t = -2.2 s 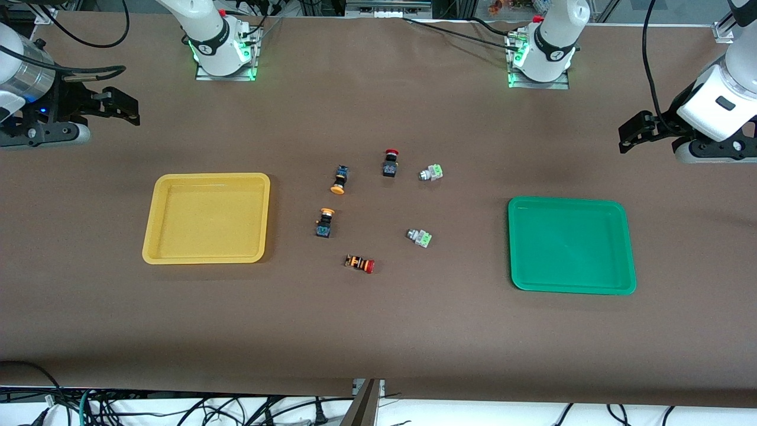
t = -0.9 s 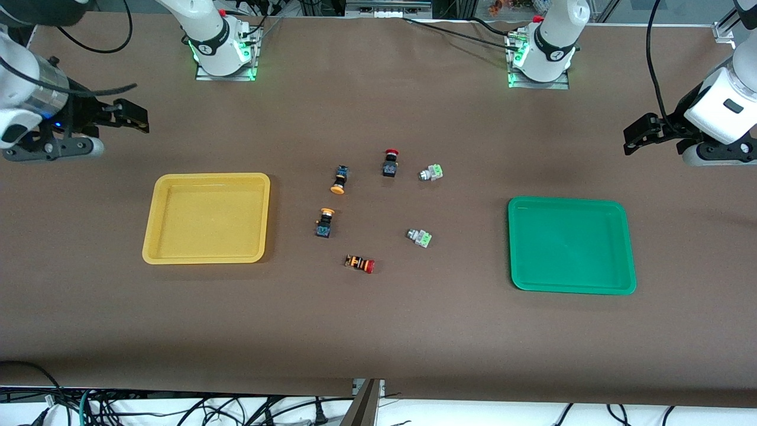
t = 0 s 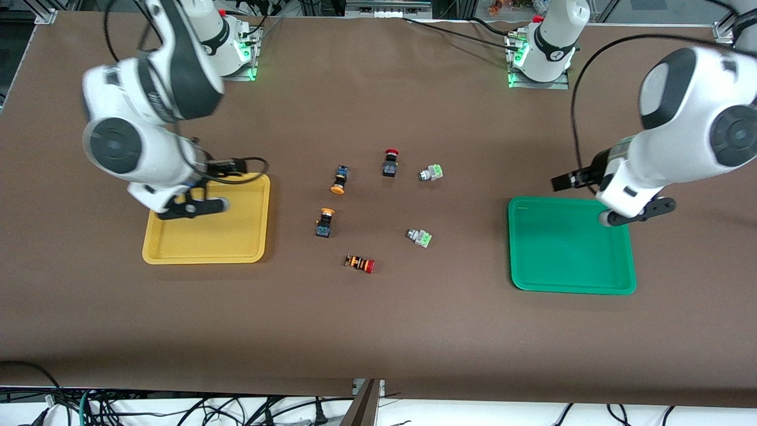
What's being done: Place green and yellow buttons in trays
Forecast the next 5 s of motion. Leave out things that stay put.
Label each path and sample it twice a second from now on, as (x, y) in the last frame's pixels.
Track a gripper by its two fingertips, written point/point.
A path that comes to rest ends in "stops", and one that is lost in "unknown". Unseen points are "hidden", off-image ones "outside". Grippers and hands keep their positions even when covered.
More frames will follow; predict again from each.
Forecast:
yellow button with black body: (339, 179) (339, 179) (339, 179) (339, 179) (339, 179) hidden (234, 211) hidden (193, 218) stops
green button with white body: (419, 238) (419, 238) (419, 238) (419, 238) (419, 238) hidden hidden (548, 228) (536, 232) stops
robot's left gripper: (555, 185)/(592, 175) (484, 225)/(510, 200) (427, 249)/(443, 221) (418, 253)/(432, 227) (417, 244)/(424, 232) (455, 234)/(465, 224) (531, 230)/(546, 225) (536, 234)/(551, 233) (528, 233)/(552, 231) (493, 218)/(523, 200) (461, 212)/(476, 183)
robot's right gripper: (200, 178)/(239, 173) (285, 186)/(319, 187) (319, 183)/(350, 187) (327, 176)/(355, 181) (335, 178)/(345, 180) (273, 198)/(285, 199) (208, 212)/(220, 213) (189, 215)/(200, 215) (195, 218)/(224, 215) (261, 225)/(293, 219) (296, 222)/(327, 224)

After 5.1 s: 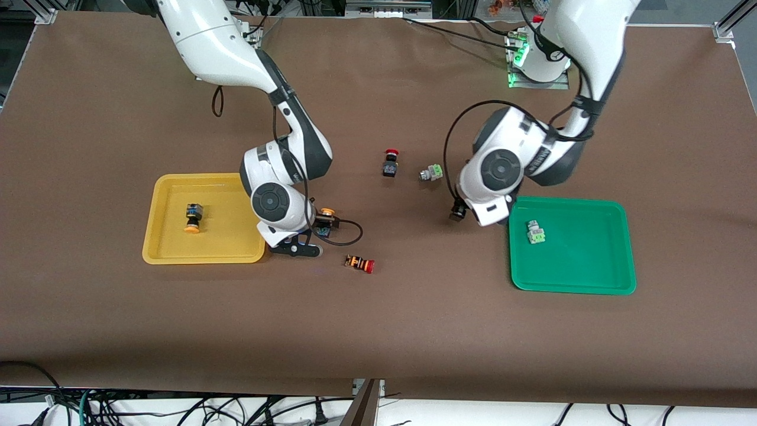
yellow button with black body: (324, 222) (318, 221) (311, 220) (278, 219) (241, 217) (229, 217) stops
green button with white body: (432, 173) (432, 173) (432, 173) hidden hidden hidden hidden (569, 238) stops
robot's left gripper: (455, 210)/(467, 180) (435, 189)/(436, 159) (430, 183)/(430, 155) (429, 178)/(429, 165) (444, 187)/(444, 174) (491, 199)/(496, 184) (561, 217)/(572, 206) (569, 234)/(582, 227) (572, 238)/(604, 226) (615, 217)/(657, 210) (640, 159)/(689, 156)
robot's right gripper: (298, 221)/(329, 225) (305, 223)/(328, 227) (305, 224)/(319, 227) (240, 224)/(255, 223) (222, 220)/(236, 219) (214, 221)/(244, 217) (195, 215)/(229, 209) (136, 187)/(175, 181) (76, 142)/(123, 137) (73, 117)/(121, 111) (75, 118)/(123, 113)

